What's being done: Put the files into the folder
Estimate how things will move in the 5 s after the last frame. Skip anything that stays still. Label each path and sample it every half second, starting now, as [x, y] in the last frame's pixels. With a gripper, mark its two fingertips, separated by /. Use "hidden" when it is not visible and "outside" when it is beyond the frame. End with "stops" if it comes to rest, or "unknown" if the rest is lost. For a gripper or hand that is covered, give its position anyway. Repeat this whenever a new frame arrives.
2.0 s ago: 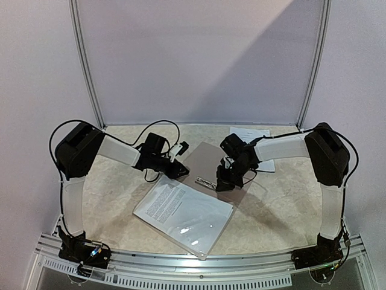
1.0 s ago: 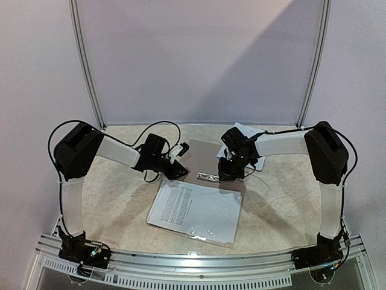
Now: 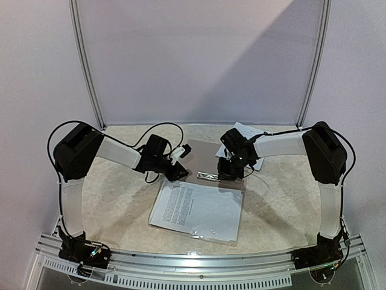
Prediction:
brown folder with metal clip: [200, 191] [200, 191] [200, 193] [200, 194] [204, 199] [199, 213] stops
robot's left gripper: [183, 171]/[187, 176] [183, 172]/[187, 176] [184, 172]/[187, 176] [183, 174]/[187, 178] [178, 184]/[181, 187] [169, 185]/[173, 189] [175, 187]/[177, 193] [176, 188]/[177, 194] [176, 188]/[178, 194] [179, 188]/[181, 195] [184, 189]/[185, 196]
robot's right gripper: [221, 178]/[224, 179] [223, 176]/[226, 177] [221, 179]/[224, 180] [216, 180]/[220, 181] [202, 177]/[206, 177] [188, 195]/[191, 195] [199, 183]/[203, 183] [212, 197]/[215, 197] [213, 200]/[214, 201] stops

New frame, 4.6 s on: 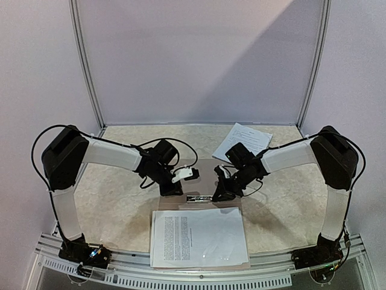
robot's left gripper: [180, 188]/[181, 195] [185, 189]/[185, 195] [186, 187]/[187, 194] [187, 182]/[185, 195] [186, 192]/[184, 205] [189, 191]/[188, 198] stops
robot's right gripper: [214, 200]/[215, 200] [214, 199]/[215, 199] [214, 196]/[214, 196] [213, 196]/[213, 196] [212, 194]/[212, 195] [211, 194]/[211, 194] [210, 189]/[210, 189] [212, 193]/[215, 194] [210, 194]/[214, 195] [210, 197]/[211, 197] [211, 197]/[211, 198]

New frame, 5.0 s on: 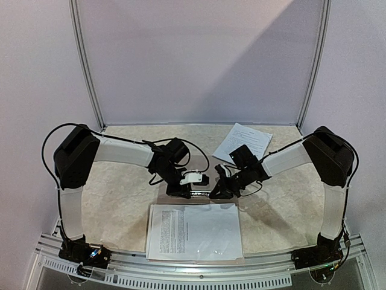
robot's left gripper: [189, 192]/[189, 199] [189, 192]/[188, 199] [189, 191]/[187, 199] [188, 182]/[187, 193] [157, 171]/[159, 181] [143, 207]/[143, 215] [150, 224]/[147, 232] [156, 226]/[153, 234] [162, 223]/[159, 231] [162, 223]/[159, 230] [148, 206]/[146, 216]
robot's right gripper: [211, 197]/[211, 197] [209, 194]/[210, 194] [205, 186]/[206, 186] [203, 175]/[207, 177] [212, 183]/[212, 183] [184, 188]/[184, 188] [190, 185]/[192, 185] [257, 207]/[259, 207] [247, 214]/[248, 214] [247, 215]/[247, 215] [253, 213]/[253, 212]

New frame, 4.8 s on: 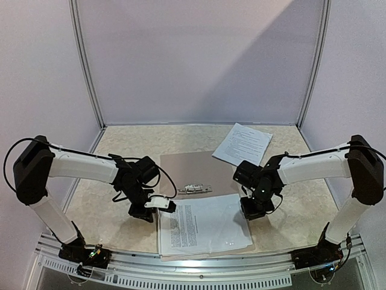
robot's left gripper: [154, 212]/[152, 222] [140, 190]/[140, 201] [127, 155]/[132, 177] [130, 155]/[136, 175] [132, 162]/[138, 181] [132, 162]/[138, 181] [132, 163]/[137, 182] [132, 164]/[138, 183] [154, 139]/[159, 155] [198, 133]/[203, 150] [203, 138]/[207, 155]
robot's right gripper: [250, 218]/[250, 218] [257, 189]/[260, 189] [261, 142]/[273, 147] [266, 131]/[269, 134] [266, 132]/[269, 135] [266, 133]/[270, 137] [269, 131]/[273, 134] [267, 134]/[270, 136] [263, 134]/[265, 136] [266, 137]/[269, 139] [266, 138]/[268, 140]

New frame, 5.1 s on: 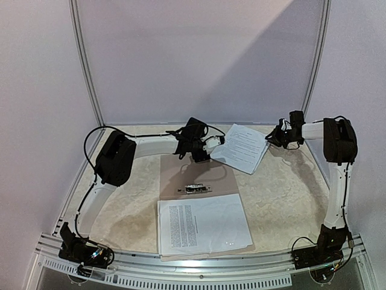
printed paper sheet: [240, 148] [240, 148] [238, 148] [236, 148] [232, 147] [230, 147] [227, 147] [226, 146] [227, 144] [233, 121] [193, 153]
robot's left gripper: [203, 138]/[207, 155] [203, 138]/[207, 155] [203, 138]/[207, 155] [204, 138]/[208, 155] [204, 138]/[209, 155] [204, 138]/[209, 155] [205, 138]/[209, 155] [205, 139]/[209, 156] [205, 139]/[208, 157] [185, 99]/[189, 125] [157, 102]/[158, 134]
robot's right gripper: [266, 138]/[268, 140] [266, 138]/[268, 140] [264, 140]/[266, 141] [257, 137]/[259, 139] [249, 136]/[251, 139] [250, 139]/[253, 143] [243, 136]/[246, 143] [238, 141]/[241, 147] [240, 143]/[240, 143] [232, 103]/[232, 103] [196, 141]/[196, 141]

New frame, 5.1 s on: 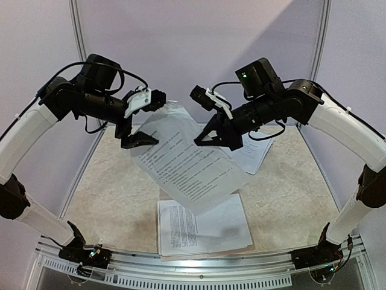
printed paper sheet: [187, 158] [186, 152] [170, 111] [172, 100] [181, 114] [191, 139] [197, 163] [198, 164] [198, 166] stops
robot's left gripper: [158, 110]/[157, 143] [159, 135]/[159, 135] [127, 85]/[127, 85] [120, 84]/[120, 84] [138, 97]/[138, 97] [155, 144]/[160, 148] [161, 172]/[166, 174] [161, 174]/[166, 176] [156, 164]/[162, 167] [154, 171]/[159, 175] [155, 172]/[160, 176]
robot's right gripper: [196, 142]/[196, 142] [196, 144]/[200, 133] [230, 133]/[244, 117] [224, 119]/[227, 106] [218, 116]/[218, 116] [221, 138]/[221, 138] [224, 161]/[224, 161] [225, 162]/[225, 162] [223, 157]/[223, 157] [225, 165]/[225, 165] [223, 162]/[223, 162]

